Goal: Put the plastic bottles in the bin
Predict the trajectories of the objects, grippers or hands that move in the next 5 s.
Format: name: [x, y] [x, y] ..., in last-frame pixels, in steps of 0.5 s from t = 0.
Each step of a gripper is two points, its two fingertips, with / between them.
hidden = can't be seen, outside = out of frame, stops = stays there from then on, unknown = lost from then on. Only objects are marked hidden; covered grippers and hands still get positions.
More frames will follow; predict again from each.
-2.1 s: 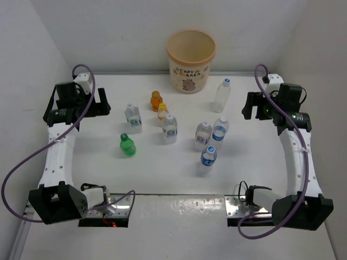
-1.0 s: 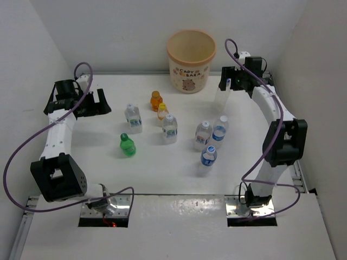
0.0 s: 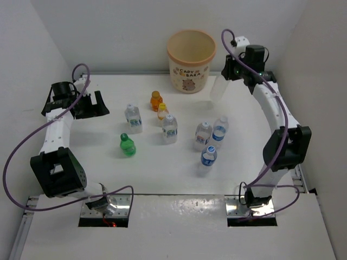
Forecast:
clear unlabeled bottle with blue cap: [220, 86] [210, 34] hidden hidden hidden hidden hidden hidden hidden hidden hidden
square clear bottle with blue-green label: [133, 118] [133, 118] [133, 118] [133, 118] [133, 118] [136, 103] [146, 37] [180, 41] [195, 55] [194, 56] hidden
robot's left gripper: [92, 114]/[109, 112] [96, 111]/[110, 112] [102, 107]/[115, 116] [118, 103]/[129, 113] [129, 102]/[136, 109] [129, 98]/[133, 102] [127, 17]/[133, 21] [173, 29]/[178, 33] [167, 28]/[182, 36] [139, 31]/[156, 40] [137, 40]/[154, 48]
robot's right gripper: [224, 72]/[229, 71] [220, 10]/[226, 8] [193, 49]/[210, 44] [208, 42]/[227, 38] [227, 70]/[245, 69] [237, 81]/[253, 82] [239, 95]/[256, 95] [239, 104]/[256, 103] [225, 119]/[239, 115] [216, 119]/[229, 114] [218, 119]/[225, 116]

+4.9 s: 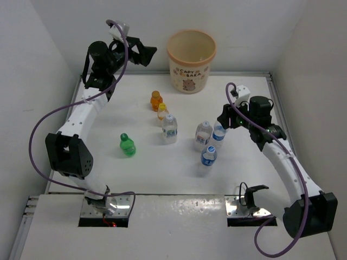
blue-label bottle with white cap: [219, 132] [220, 130] [221, 54] [198, 49] [196, 56] [196, 57] [196, 57] [196, 57] [196, 57] [196, 57] [204, 55]
square clear bottle with blue-green label: [170, 129] [170, 129] [170, 129] [170, 129] [170, 129] [170, 129] [170, 128] [174, 94] [170, 22] [179, 50] [181, 59]
robot's left gripper: [139, 39]/[156, 47] [132, 47]/[148, 55] [125, 65]/[138, 73] [138, 90]/[148, 102] [158, 104]/[163, 121] [168, 112]/[171, 129] [172, 112]/[174, 122] [175, 97]/[177, 102] [162, 6]/[170, 12] [171, 33]/[177, 37] [152, 32]/[169, 41]
robot's right gripper: [218, 118]/[227, 114] [219, 116]/[225, 114] [230, 29]/[238, 25] [195, 42]/[201, 39] [201, 40]/[218, 35] [225, 78]/[241, 73] [223, 114]/[237, 108] [221, 126]/[234, 119] [215, 131]/[227, 123] [213, 138]/[224, 127] [210, 149]/[218, 133]

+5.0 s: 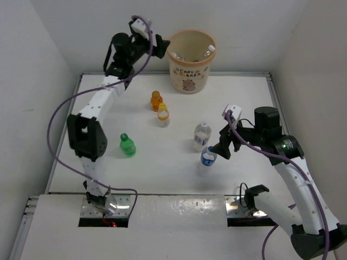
blue-label bottle with blue cap: [208, 160] [207, 154] [207, 148] [194, 89] [187, 42] [191, 54] stops
clear bottle with white and navy label: [202, 136] [202, 136] [202, 136] [202, 136] [202, 136] [202, 136] [202, 136] [202, 136] [202, 136] [197, 77] [183, 46]
robot's left gripper: [152, 32]/[169, 41] [136, 51]/[154, 64] [137, 58]/[154, 71] [136, 61]/[153, 73] [133, 69]/[150, 79] [164, 86]/[174, 101] [195, 118]/[198, 134] [205, 120]/[206, 134] [208, 123]/[209, 130] [203, 68]/[206, 74] [177, 18]/[183, 23]
robot's right gripper: [210, 149]/[218, 133] [205, 155]/[212, 139] [207, 147]/[210, 142] [203, 69]/[207, 63] [194, 28]/[199, 25] [196, 30]/[215, 24] [242, 44]/[265, 38] [239, 78]/[259, 77] [239, 83]/[258, 82] [238, 93]/[256, 91] [237, 94]/[255, 92]

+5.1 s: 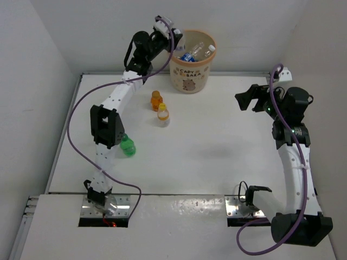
clear bottle with white and navy label: [179, 42] [186, 57] stops
clear bottle with yellow cap: [163, 115] [163, 115] [163, 115] [163, 115] [163, 115] [169, 90] [186, 30] [195, 36] [190, 47] stops
robot's left gripper: [177, 29]/[182, 34] [166, 22]/[182, 34] [109, 44]/[132, 54] [95, 69]/[116, 75] [86, 88]/[106, 90] [86, 94]/[105, 96] [91, 99]/[109, 101] [92, 100]/[109, 102] [100, 115]/[112, 128] [113, 135]/[119, 152] [121, 130]/[126, 146]
robot's right gripper: [237, 94]/[255, 92] [218, 104]/[233, 97] [174, 112]/[184, 100] [157, 105]/[168, 97] [156, 109]/[163, 103] [160, 103]/[164, 100] [200, 0]/outside [199, 30]/[205, 29] [197, 27]/[214, 24] [228, 41]/[247, 37] [220, 68]/[236, 64]

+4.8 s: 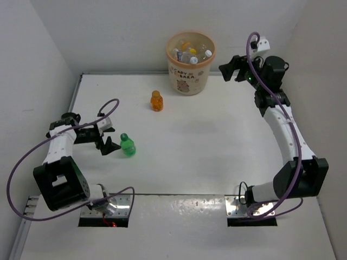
green bottle: [127, 145] [127, 145] [127, 131] [148, 63] [172, 40] [176, 44] [175, 45] [175, 45] [175, 45] [175, 45] hidden
small orange bottle: [157, 101] [157, 101] [157, 101] [157, 101] [157, 101] [157, 101] [157, 101] [157, 101] [157, 101] [155, 102] [162, 65]
robot's left gripper: [116, 131]/[121, 147] [125, 130]/[128, 143] [129, 129]/[130, 135] [150, 51]/[154, 57] [166, 27]/[172, 30] [174, 33]/[187, 44] [143, 9]/[164, 20] [82, 42]/[107, 48] [88, 63]/[110, 66] [88, 64]/[109, 67] [93, 67]/[113, 70]
robot's right gripper: [220, 66]/[237, 62] [220, 68]/[236, 64] [221, 69]/[236, 65] [220, 79]/[234, 75] [224, 85]/[239, 80] [224, 88]/[238, 84] [196, 82]/[208, 74] [154, 86]/[165, 79] [151, 99]/[162, 92] [152, 95]/[157, 92] [154, 78]/[159, 74]

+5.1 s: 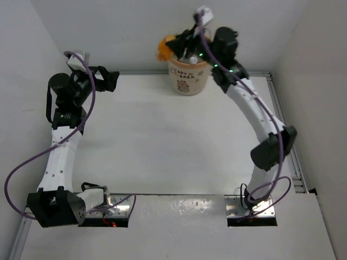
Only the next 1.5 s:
small orange bottle: [165, 48] [199, 26] [201, 35] [201, 48]
robot's right gripper: [168, 42]/[174, 38] [202, 18]/[210, 15] [199, 30]/[207, 27] [193, 32]/[210, 25]

